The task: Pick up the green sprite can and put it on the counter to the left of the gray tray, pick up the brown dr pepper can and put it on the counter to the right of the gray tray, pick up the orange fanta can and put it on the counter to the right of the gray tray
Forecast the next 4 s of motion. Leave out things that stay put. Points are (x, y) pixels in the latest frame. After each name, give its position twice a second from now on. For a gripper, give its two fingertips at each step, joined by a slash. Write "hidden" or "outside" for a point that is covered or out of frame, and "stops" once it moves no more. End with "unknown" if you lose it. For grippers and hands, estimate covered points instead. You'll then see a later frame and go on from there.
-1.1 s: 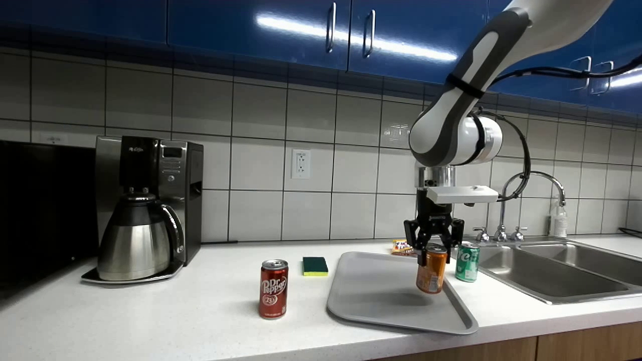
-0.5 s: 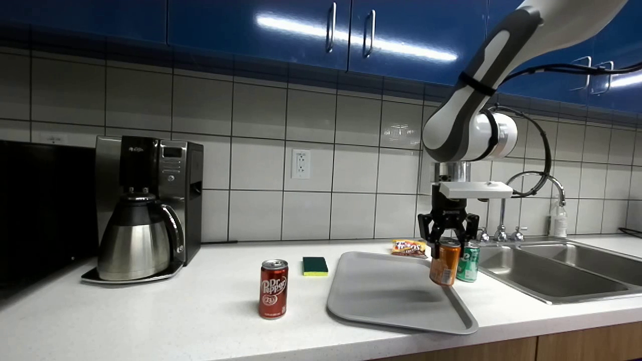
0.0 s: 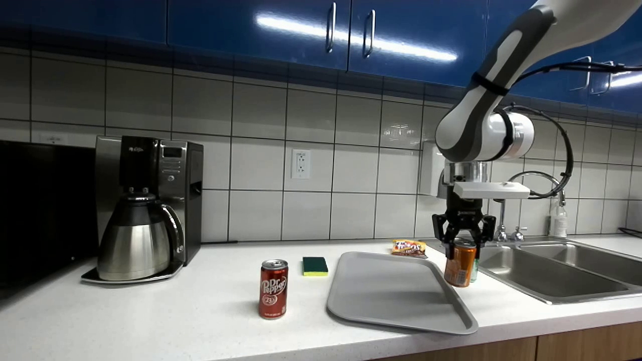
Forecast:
orange Fanta can: (460, 264) (474, 267) (484, 270) (487, 272) (486, 275) (483, 278) stops
gripper: (474, 258)/(451, 259) (490, 262)/(466, 263) (498, 264)/(474, 264) (503, 268)/(478, 267) (500, 270)/(475, 269) (498, 273)/(474, 272) (502, 267)/(466, 267) (496, 259)/(460, 258) (483, 244)/(448, 244)

